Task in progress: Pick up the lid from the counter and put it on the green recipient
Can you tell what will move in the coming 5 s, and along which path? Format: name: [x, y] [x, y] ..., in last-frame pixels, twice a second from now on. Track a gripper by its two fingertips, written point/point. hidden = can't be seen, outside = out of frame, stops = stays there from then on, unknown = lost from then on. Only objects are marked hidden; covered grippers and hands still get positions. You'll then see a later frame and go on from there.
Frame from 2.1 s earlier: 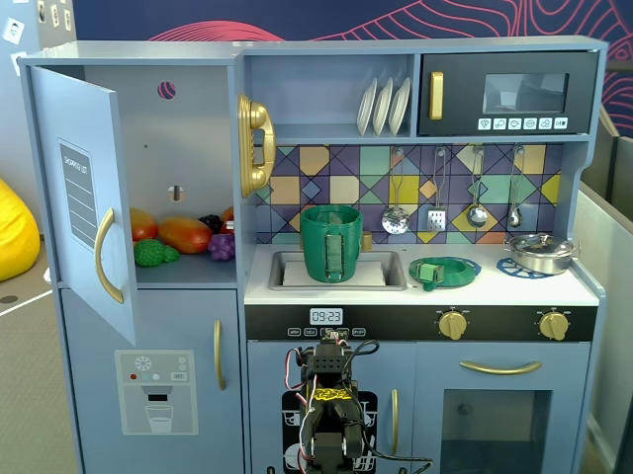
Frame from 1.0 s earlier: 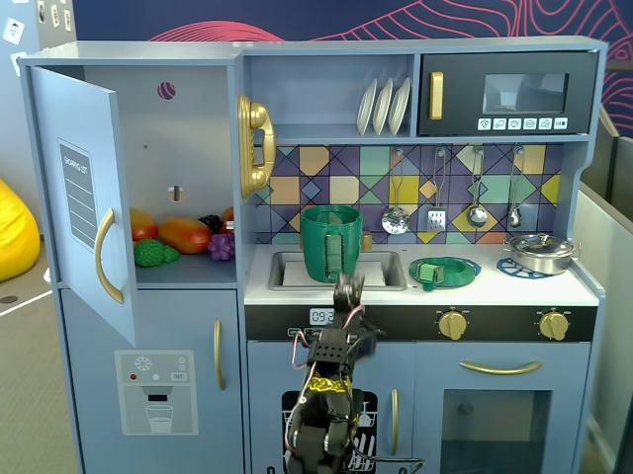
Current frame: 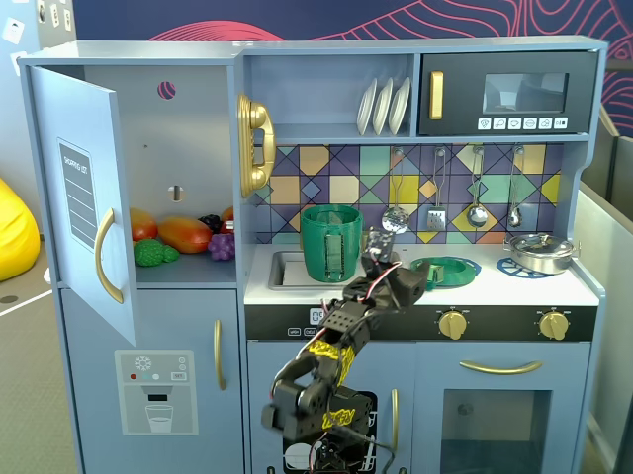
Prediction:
green plastic lid: [442, 272] [442, 272] [442, 272] [442, 272] [443, 272] [444, 272] [436, 268] [426, 250] [390, 200] [344, 192] [334, 201]
black robot gripper: [407, 270]/[426, 264] [411, 271]/[432, 266] [415, 272]/[437, 268] [419, 273]/[440, 270] [423, 273]/[441, 271] [428, 273]/[442, 273] [426, 269]/[437, 269] [416, 250]/[427, 250] [382, 204]/[393, 204] [339, 196]/[350, 196] [330, 204]/[340, 204]

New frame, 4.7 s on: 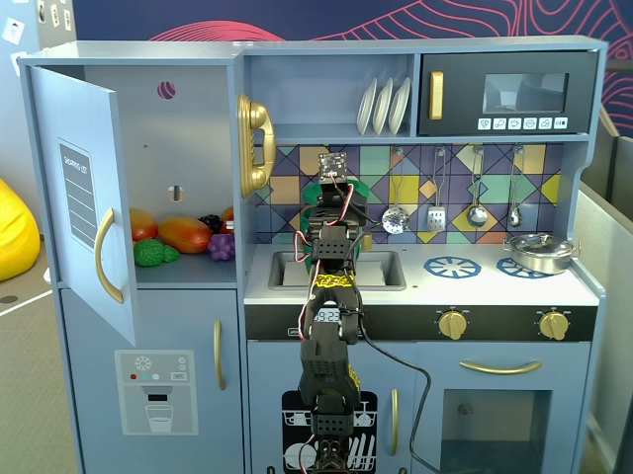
green plastic lid: [335, 194] [333, 206] [332, 209] stops
black robot gripper: [330, 198]/[341, 198] [329, 208]/[340, 208] [327, 211]/[338, 211] [327, 213]/[338, 213] [327, 217]/[339, 217] [325, 215]/[345, 215] [325, 226]/[350, 226] [328, 268]/[351, 268] [330, 337]/[351, 337] [330, 358]/[340, 358] [330, 361]/[337, 361]

